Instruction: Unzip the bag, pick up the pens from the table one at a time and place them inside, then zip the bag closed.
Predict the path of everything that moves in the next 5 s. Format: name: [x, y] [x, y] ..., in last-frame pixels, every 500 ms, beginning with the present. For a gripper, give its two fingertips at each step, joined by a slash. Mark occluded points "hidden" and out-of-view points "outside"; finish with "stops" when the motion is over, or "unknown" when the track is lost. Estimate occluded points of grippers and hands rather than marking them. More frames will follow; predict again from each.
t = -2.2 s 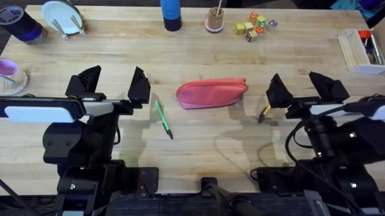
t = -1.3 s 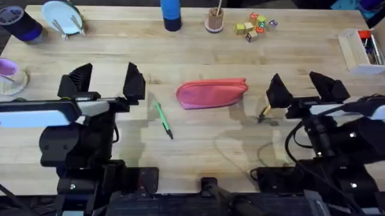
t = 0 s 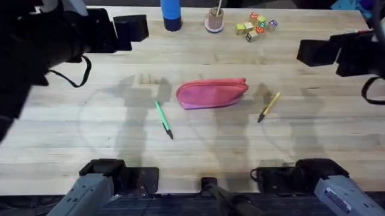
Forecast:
robot's left gripper: [99, 24]/[137, 23] [105, 33]/[142, 32] [115, 35]/[150, 35] [141, 40]/[171, 54] [140, 49]/[168, 70] [154, 57]/[167, 90] [158, 57]/[170, 88] [163, 64]/[173, 89] [181, 72]/[185, 96] [186, 78]/[189, 100] [188, 88]/[188, 88]
robot's right gripper: [307, 43]/[352, 38] [298, 43]/[339, 37] stops

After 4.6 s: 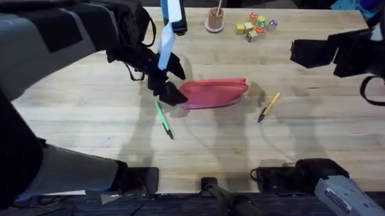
robot's left gripper: [186, 79]/[189, 98] [188, 88]/[188, 88] stops
robot's right gripper: [297, 42]/[338, 36] [296, 43]/[337, 37] [282, 54]/[316, 51] [277, 52]/[303, 64] [274, 56]/[296, 75] [272, 59]/[294, 78] [273, 58]/[292, 82] [257, 68]/[278, 86] [239, 74]/[259, 86] [230, 76]/[248, 87] [233, 77]/[243, 83]

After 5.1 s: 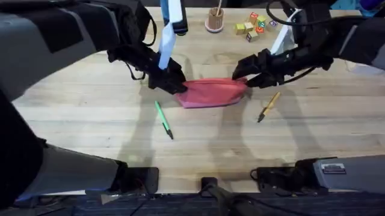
pink zippered pencil bag: [212, 92] [212, 92] [213, 92] [215, 89] [214, 87] [211, 84] [205, 81] [198, 80] [196, 79] [197, 80] [201, 82]
robot's right gripper: [234, 77]/[242, 82] [237, 79]/[239, 80] [241, 77]/[241, 77] [244, 72]/[244, 72] [242, 71]/[242, 71] [229, 61]/[229, 61] [214, 59]/[214, 59] [195, 55]/[195, 55] [190, 56]/[190, 56] [188, 58]/[196, 56] [185, 66]/[213, 61]

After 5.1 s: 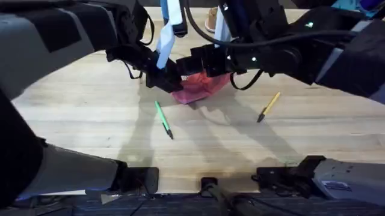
robot's right gripper: [185, 66]/[213, 60] [208, 50]/[238, 47] [234, 34]/[267, 35] [227, 47]/[256, 60] [214, 57]/[242, 68] [210, 59]/[237, 71] [205, 60]/[231, 72] [211, 65]/[230, 74] [221, 70]/[223, 71] [222, 68]/[224, 69] [225, 69]/[225, 69]

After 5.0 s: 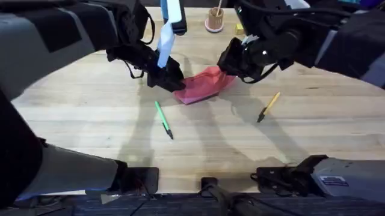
robot's left gripper: [186, 84]/[186, 84] [187, 84]/[187, 84] [186, 85]/[186, 85] [185, 86]/[185, 86] [185, 86]/[185, 86] [187, 86]/[187, 86] [187, 86]/[187, 86] [186, 86]/[186, 86] [187, 85]/[187, 85] [189, 77]/[191, 92] [188, 72]/[191, 95]
robot's right gripper: [225, 69]/[225, 69] [222, 66]/[222, 66] [212, 71]/[212, 71] [206, 69]/[206, 69] [211, 57]/[212, 57] [219, 61]/[219, 61] [204, 75]/[204, 75] [179, 79]/[179, 79] [180, 65]/[207, 74] [203, 68]/[229, 56] [218, 63]/[222, 58]

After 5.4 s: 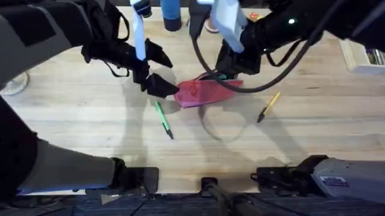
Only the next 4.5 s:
robot's left gripper: [173, 66]/[180, 87] [144, 33]/[158, 62] [130, 27]/[148, 66] stops
robot's right gripper: [216, 64]/[216, 64] [210, 79]/[210, 79] [208, 80]/[208, 80] [210, 94]/[206, 71] [213, 97]/[213, 70] [220, 92]/[234, 65] [241, 85]/[276, 82] [275, 69]/[312, 79] [262, 76]/[292, 86] [253, 95]/[279, 106]

